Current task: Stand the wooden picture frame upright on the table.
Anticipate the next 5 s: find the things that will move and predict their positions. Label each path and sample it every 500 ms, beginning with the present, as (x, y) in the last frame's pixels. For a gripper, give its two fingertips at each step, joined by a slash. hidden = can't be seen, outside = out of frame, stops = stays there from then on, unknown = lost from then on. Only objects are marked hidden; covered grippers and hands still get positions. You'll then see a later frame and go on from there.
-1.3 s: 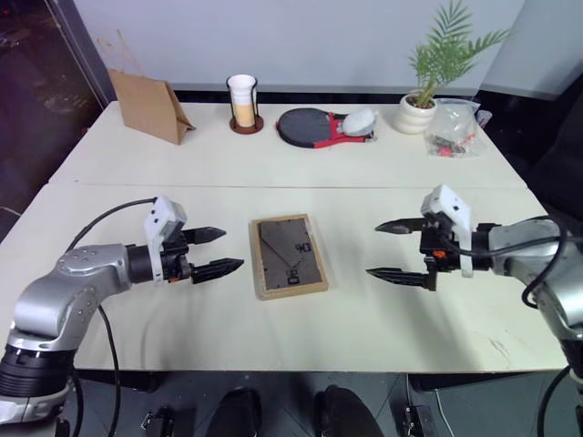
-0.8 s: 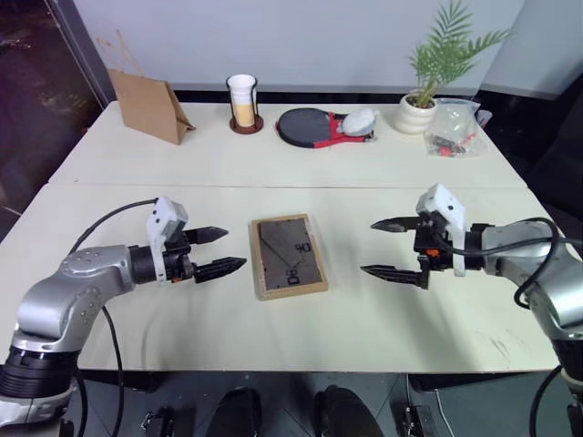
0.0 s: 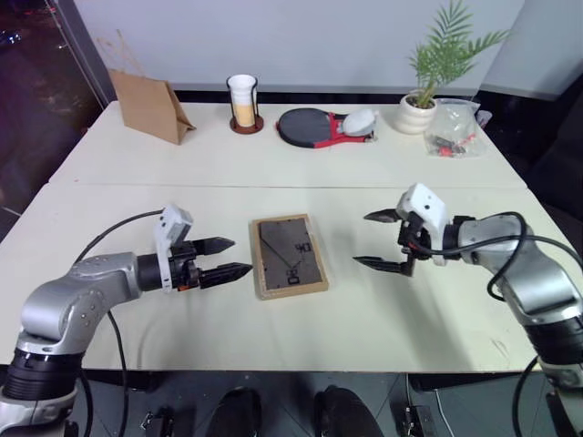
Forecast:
wooden picture frame: (288, 256) (288, 256) (278, 256) (270, 256) (268, 252) (270, 247) (272, 242) (271, 257) (270, 267) (267, 270) (264, 266)
left gripper: (236, 242)/(253, 267) (242, 256)/(255, 261) (248, 271)/(261, 267) (255, 275)/(265, 271) (260, 276)/(268, 272) (264, 275)/(271, 270) (268, 275)/(275, 269) (267, 290)/(273, 285) (266, 301)/(271, 296) (263, 305)/(269, 300) (259, 300)/(265, 295)
right gripper: (363, 218)/(353, 258) (335, 245)/(326, 255) (317, 264)/(311, 262) (306, 272)/(301, 269) (301, 270)/(295, 269) (293, 239)/(284, 251) (286, 208)/(273, 233) (271, 206)/(255, 236) (263, 214)/(248, 245) (261, 220)/(247, 254) (261, 216)/(248, 259)

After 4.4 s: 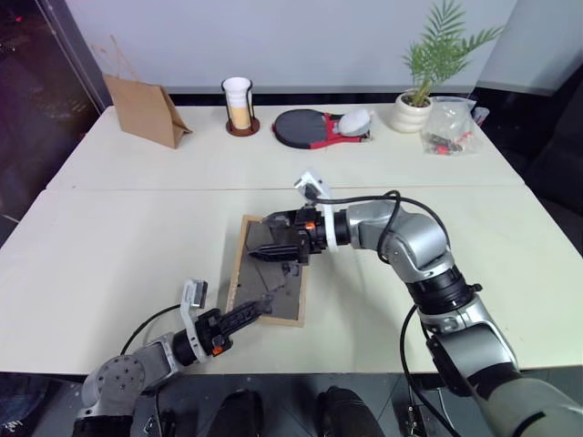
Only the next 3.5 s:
wooden picture frame: (268, 270) (265, 267) (278, 249) (277, 215) (277, 214) (279, 221) (279, 221) (288, 217)
left gripper: (264, 306)/(270, 301) (260, 301)/(266, 296) (275, 280)/(281, 275) (273, 250)/(279, 243) (274, 248)/(279, 241) (276, 252)/(281, 246) (268, 261)/(274, 254) (220, 277)/(234, 288)
right gripper: (261, 220)/(247, 253) (261, 217)/(248, 258) (279, 197)/(266, 240) (321, 187)/(312, 233) (308, 186)/(307, 226) (287, 187)/(293, 216) (287, 196)/(291, 205) (302, 206)/(302, 214)

